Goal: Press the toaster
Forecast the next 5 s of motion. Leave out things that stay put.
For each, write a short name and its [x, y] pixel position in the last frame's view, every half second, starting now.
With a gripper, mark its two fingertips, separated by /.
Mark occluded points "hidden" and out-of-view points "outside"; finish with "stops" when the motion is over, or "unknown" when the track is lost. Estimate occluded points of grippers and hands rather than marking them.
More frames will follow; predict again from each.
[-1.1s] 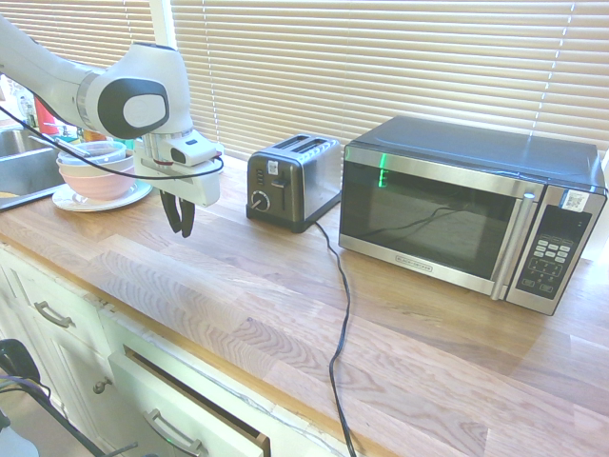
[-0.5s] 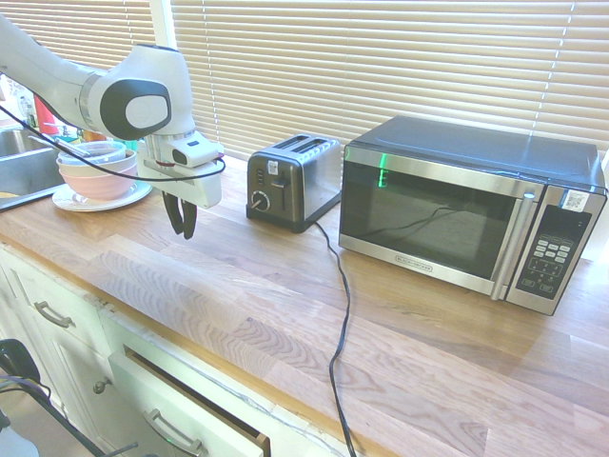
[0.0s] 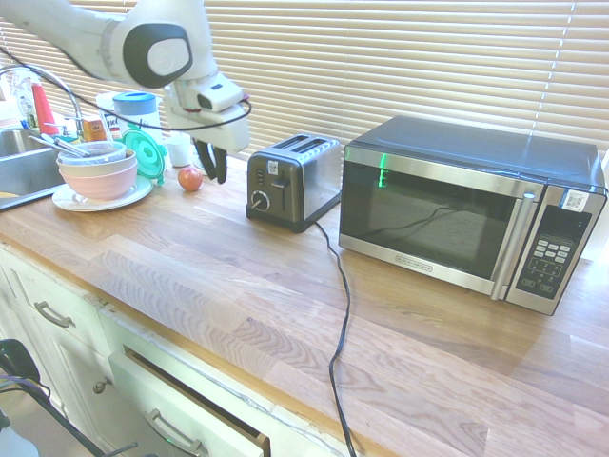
black toaster lever: [278, 184] [278, 184] [278, 184] [278, 184] [278, 184] [278, 185] [278, 187] [278, 190] [278, 199] stops
gripper: [219, 183]/[211, 179] [265, 170]/[257, 166] [280, 172]/[273, 168] [286, 179]/[279, 175] [283, 175]/[275, 171] [277, 171]/[276, 170] [282, 176]/[282, 176] [281, 184]/[281, 184] [280, 193]/[280, 193] [270, 202]/[270, 202] [269, 194]/[269, 194]

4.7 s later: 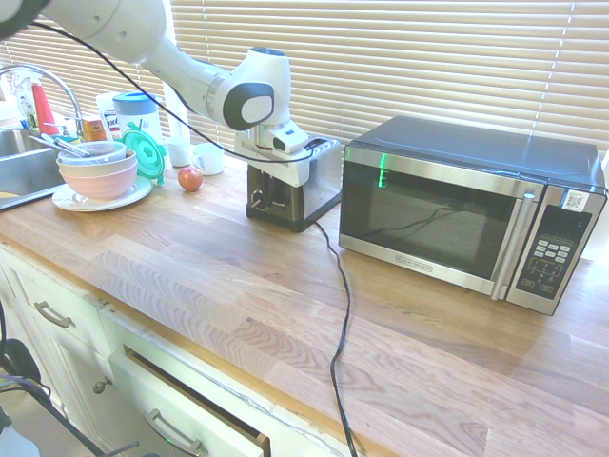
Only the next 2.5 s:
gripper: [270, 202]/[270, 202] [257, 195]/[257, 195] [214, 211]/[214, 211] [202, 222]/[202, 222] [198, 225]/[192, 223] [209, 231]/[191, 225]

